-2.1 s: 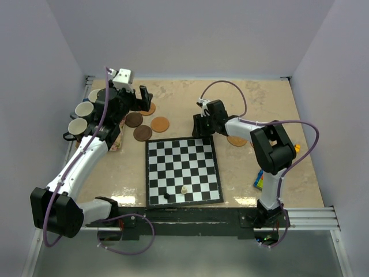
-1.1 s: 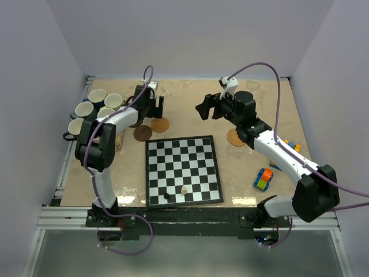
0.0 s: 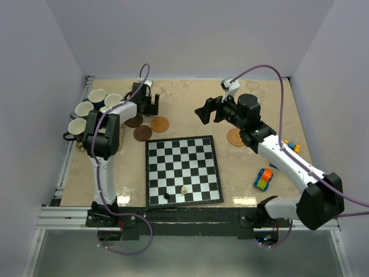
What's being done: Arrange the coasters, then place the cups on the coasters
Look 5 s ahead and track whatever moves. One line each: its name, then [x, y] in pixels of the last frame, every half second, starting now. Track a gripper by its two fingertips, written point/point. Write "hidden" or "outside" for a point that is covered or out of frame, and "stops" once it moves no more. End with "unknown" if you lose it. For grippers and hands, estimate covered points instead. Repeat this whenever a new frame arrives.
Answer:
smooth orange coaster: [147, 108] [149, 105] [154, 99] [162, 95] [166, 94] [168, 94] [170, 94] stops
robot's left gripper: [139, 109]/[156, 111] [142, 107]/[157, 109] [147, 100]/[162, 101] [155, 95]/[170, 97] [159, 95]/[174, 98] [161, 95]/[176, 98] [164, 95]/[179, 98] [164, 89]/[180, 92] [144, 76]/[164, 79] [115, 97]/[136, 98] [115, 96]/[136, 96]
robot's right gripper: [196, 110]/[211, 103] [195, 111]/[210, 104] [195, 111]/[210, 104] [195, 111]/[210, 104] [195, 112]/[210, 106] [195, 113]/[210, 106] [196, 113]/[212, 106] [198, 114]/[215, 107] [198, 114]/[210, 110] [169, 123]/[178, 118] [167, 127]/[173, 123]

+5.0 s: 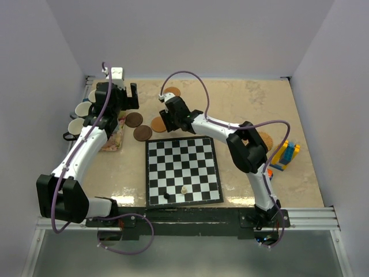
smooth orange coaster: [160, 124] [160, 124] [160, 124] [172, 117] [182, 111] [184, 108] stops
robot's right gripper: [167, 126]/[173, 123] [164, 124]/[169, 122] [166, 121]/[170, 119] [176, 115]/[178, 114] [190, 108]/[192, 108] [192, 105]/[193, 105] [192, 103]/[193, 103] [192, 101]/[193, 101] [191, 104]/[197, 104] [189, 109]/[196, 108] [189, 108]/[193, 108]

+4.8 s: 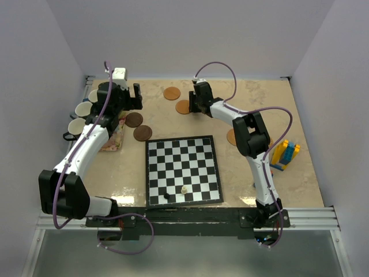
robot's right gripper: [190, 109]/[194, 108] [190, 106]/[192, 106] [189, 104]/[194, 105] [184, 104]/[198, 102] [181, 113]/[195, 109] [183, 117]/[196, 112] [182, 114]/[193, 110] [181, 112]/[192, 109] stops

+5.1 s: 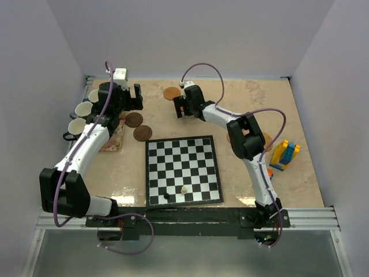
woven tan coaster: [237, 137] [237, 137] [237, 137] [237, 137] [235, 134] [224, 127] [206, 125] [192, 125] [180, 127] [171, 124] [166, 119]
robot's right gripper: [179, 112]/[194, 107] [192, 103]/[210, 99] [219, 134]/[235, 135] [221, 134]/[237, 135] [224, 134]/[235, 135] [210, 124]/[220, 124] [194, 126]/[204, 125] [180, 127]/[189, 125] [169, 129]/[178, 127] [160, 126]/[169, 123] [155, 120]/[163, 118]

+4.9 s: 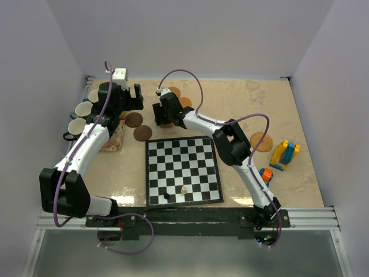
woven tan coaster: [166, 119] [164, 115] [165, 113] [165, 112] hidden hidden hidden hidden hidden hidden hidden
robot's right gripper: [156, 121]/[164, 119] [154, 116]/[163, 114] [154, 113]/[163, 110] [154, 107]/[165, 102] [161, 114]/[169, 109] [162, 125]/[167, 121] [160, 122]/[165, 119] [159, 119]/[164, 116] [159, 116]/[165, 114] [159, 116]/[164, 113] [155, 118]/[163, 114]

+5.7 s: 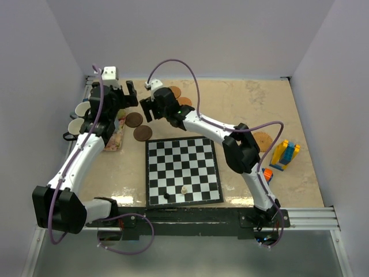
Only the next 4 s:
dark brown coaster: [142, 133] [142, 133] [142, 133] [145, 133] [155, 132] [169, 129] [182, 126] [190, 122] [191, 120]
robot's left gripper: [114, 92]/[135, 91] [110, 93]/[131, 91] [107, 92]/[129, 90] stops
robot's right gripper: [145, 114]/[159, 106] [141, 138]/[154, 128] [136, 137]/[149, 126] [137, 139]/[149, 127] [149, 133]/[163, 124] [163, 133]/[176, 125] [176, 129]/[189, 124] [185, 123]/[199, 120] [185, 121]/[199, 118]

